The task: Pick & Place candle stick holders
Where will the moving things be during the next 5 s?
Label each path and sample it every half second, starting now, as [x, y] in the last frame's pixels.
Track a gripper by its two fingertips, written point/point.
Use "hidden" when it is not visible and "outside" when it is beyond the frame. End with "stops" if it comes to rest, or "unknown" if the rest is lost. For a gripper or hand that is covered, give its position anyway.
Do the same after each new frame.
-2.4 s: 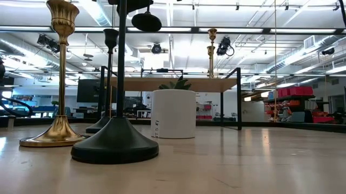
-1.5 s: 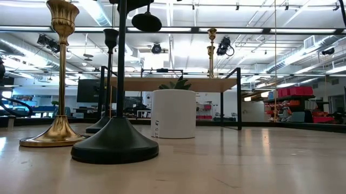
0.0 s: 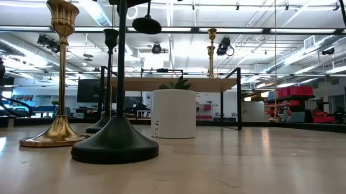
black candlestick holder: [148, 13] [148, 13] [147, 17] [144, 28] [140, 43] [137, 55] [140, 60] [136, 59] stops
robot's left gripper: outside outside [154, 3]/[154, 3] [148, 26]/[148, 26] [141, 45]/[141, 45] [139, 60]/[139, 60] [141, 68]/[141, 68] [138, 73]/[138, 73] [137, 74]/[138, 74] [136, 68]/[139, 66] [125, 54]/[127, 51]
robot's right gripper: outside outside outside outside [172, 2]/[174, 11] [170, 20]/[173, 28] [167, 20]/[170, 27] stops

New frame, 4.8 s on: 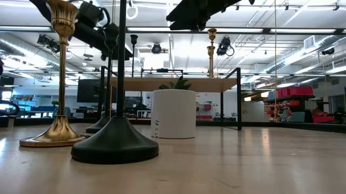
robot's left gripper: [130, 58]/[133, 56] [121, 42]/[120, 37] [114, 12]/[106, 4] [110, 25]/[100, 16] [110, 33]/[102, 25] [105, 56]/[97, 49] [108, 57]/[99, 50] [114, 62]/[105, 56] [120, 65]/[112, 59] [118, 63]/[114, 60] [117, 61]/[116, 61]

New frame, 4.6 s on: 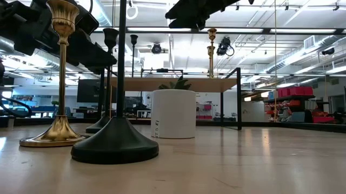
black candlestick holder: [108, 81] [108, 80] [118, 66] [132, 37] [132, 33] [129, 39] [128, 45] [129, 50] [129, 52] stops
robot's left gripper: [118, 62]/[115, 60] [118, 60]/[117, 60] [129, 46]/[129, 46] [140, 16]/[140, 16] [140, 19]/[140, 19] [134, 28]/[134, 28] [131, 32]/[131, 32] [135, 41]/[135, 41] [134, 41]/[134, 41] [133, 42]/[133, 42] [136, 45]/[136, 45]

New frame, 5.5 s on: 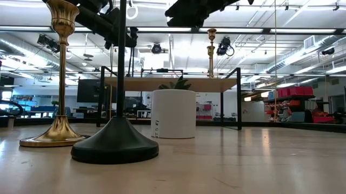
robot's left gripper: [136, 46]/[136, 46] [135, 48]/[136, 46] [131, 48]/[135, 45] [126, 45]/[128, 41] [128, 29]/[125, 21] [115, 31]/[110, 22] [88, 31]/[75, 19] [58, 29]/[37, 14] [51, 44]/[28, 28] [69, 63]/[48, 53] [86, 67]/[66, 58]
robot's right gripper: [165, 15]/[168, 24] [166, 16]/[169, 24] [166, 16]/[169, 24] [166, 15]/[169, 24] [166, 15]/[169, 24] [166, 14]/[168, 24] outside/[166, 13] outside outside outside outside

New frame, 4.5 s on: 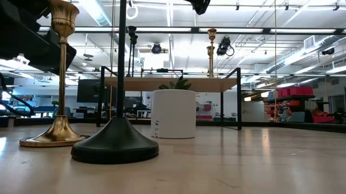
gold candlestick holder: [61, 74] [63, 75] [59, 76] [77, 71] [99, 54] [121, 28] [143, 2] [148, 3] [153, 5] [158, 7] [169, 8]
robot's left gripper: [69, 63]/[48, 53] [86, 67]/[66, 58] [71, 63]/[68, 62] [88, 65]/[88, 65] [99, 14]/[99, 13] outside outside outside outside outside outside

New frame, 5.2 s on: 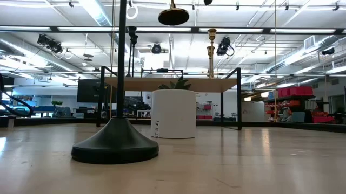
gold candlestick holder: [173, 9] [194, 9] [224, 14] [226, 28] [222, 37] [219, 46] [217, 54] stops
robot's right gripper: outside outside [216, 0]/[216, 0] [221, 24]/[221, 24] [215, 37]/[215, 37] [212, 54]/[212, 54] [211, 58]/[211, 59] [209, 58]/[211, 59] [208, 57]/[210, 58] [206, 55]/[211, 58] [212, 42]/[217, 47]

